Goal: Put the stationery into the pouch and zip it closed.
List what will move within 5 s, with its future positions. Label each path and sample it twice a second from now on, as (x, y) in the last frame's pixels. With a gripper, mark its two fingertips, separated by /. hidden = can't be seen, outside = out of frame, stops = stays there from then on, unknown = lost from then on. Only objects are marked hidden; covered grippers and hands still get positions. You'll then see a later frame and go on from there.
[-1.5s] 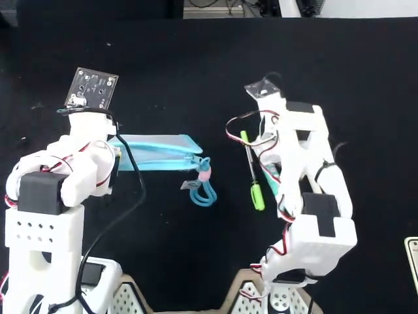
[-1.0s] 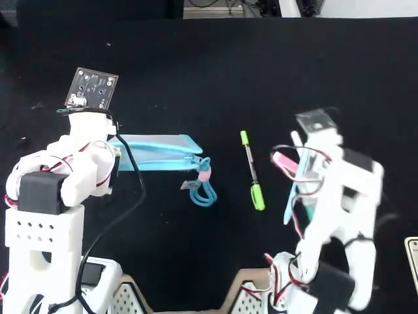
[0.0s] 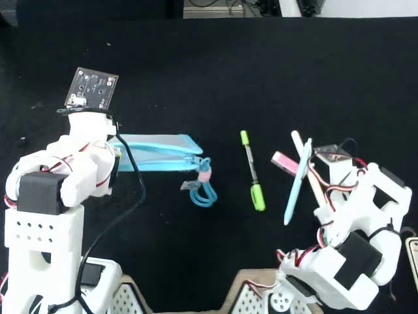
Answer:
green glue stick with white cap: (336, 226) (338, 227) (340, 229) (342, 230) (342, 230) (342, 230) (342, 230) (342, 230) (351, 223) (290, 193) (223, 172)
right gripper: (324, 219)/(338, 213) (326, 220)/(341, 213) (329, 220)/(344, 214) (331, 221)/(347, 215) (329, 219)/(347, 211) (326, 216)/(346, 206) (327, 219)/(344, 209) (328, 218)/(342, 211) (334, 209)/(348, 201) (272, 183)/(294, 171) (206, 167)/(229, 151)

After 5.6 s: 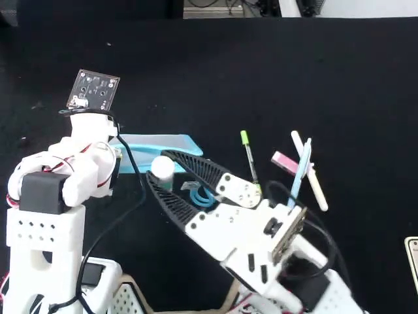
green glue stick with white cap: (165, 175) (156, 169) (156, 164) (161, 164) hidden hidden hidden hidden hidden hidden hidden
green pen: (252, 171) (252, 171) (252, 171) (252, 171) (252, 171) (252, 171) (252, 171) (252, 171) (255, 172) (263, 177) (258, 179)
right gripper: (148, 172)/(162, 152) (141, 169)/(155, 152) (143, 166)/(158, 149) (161, 160)/(178, 138) (222, 145)/(241, 129) (259, 161)/(282, 148) (244, 141)/(271, 136) (240, 141)/(260, 137) (242, 142)/(254, 138) (249, 143)/(259, 139) (243, 148)/(254, 143)

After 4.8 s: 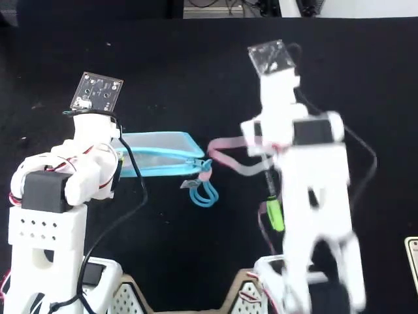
green pen: (269, 181) (242, 177) (200, 171) (175, 158) (162, 153) (158, 155) (153, 158) stops
right gripper: (256, 145)/(266, 141) (225, 153)/(235, 145) (197, 157)/(208, 144) (173, 149)/(184, 138) (162, 151)/(172, 142) (204, 151)/(217, 143) (245, 151)/(262, 144) (279, 152)/(299, 148) (295, 148)/(315, 150) (299, 144)/(317, 148) (298, 147)/(311, 150)

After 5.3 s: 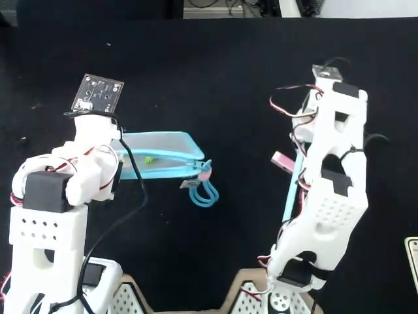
light blue pen: (294, 186) (274, 196) (268, 192) (269, 195) (270, 195) (264, 191) (249, 199) (248, 215) (238, 215) (251, 206) (256, 201)
right gripper: (297, 148)/(308, 151) (263, 163)/(273, 160) (250, 162)/(261, 157) (252, 170)/(264, 164) (257, 170)/(268, 166) (253, 167)/(264, 164) (238, 176)/(250, 173) (234, 192)/(245, 187) (222, 196)/(236, 188) (234, 188)/(249, 180) (240, 183)/(252, 177)

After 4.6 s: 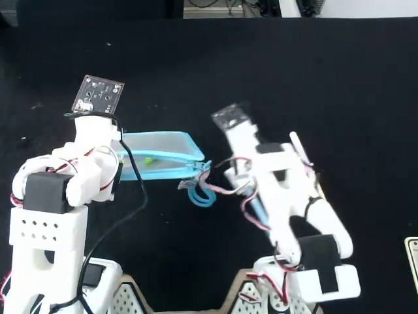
green pen: (151, 160) (151, 160) (151, 160) (151, 160) (151, 160) hidden hidden hidden hidden (141, 161) hidden
light blue pen: (255, 204) (257, 201) (263, 193) (254, 173) (221, 164) (175, 163) (154, 165) (151, 162) (149, 161) (155, 171) hidden
right gripper: (237, 186)/(252, 179) (240, 183)/(252, 176) (247, 175)/(258, 169) (235, 155)/(251, 147) (205, 156)/(221, 141) (163, 160)/(175, 144) (138, 159)/(150, 145) (136, 160)/(147, 146) (137, 166)/(148, 152) (158, 183)/(169, 164) (216, 171)/(232, 148)

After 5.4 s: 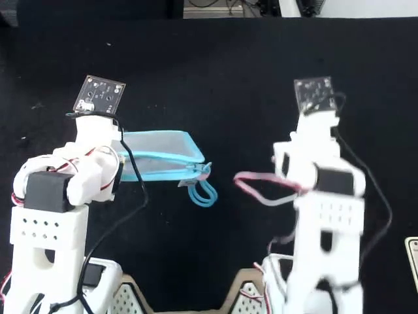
pink eraser: (289, 165) (289, 165) (289, 165) (289, 165) hidden hidden (267, 190) (258, 197) (259, 198) (260, 195) (265, 179)
right gripper: (284, 154)/(307, 152) (283, 160)/(305, 156) (283, 163)/(303, 155) (283, 166)/(300, 154) (282, 169)/(293, 156) (285, 169)/(295, 160) (257, 186)/(269, 179) (248, 191)/(260, 184) (248, 193)/(260, 185) (250, 190)/(262, 183) (255, 174)/(267, 167)

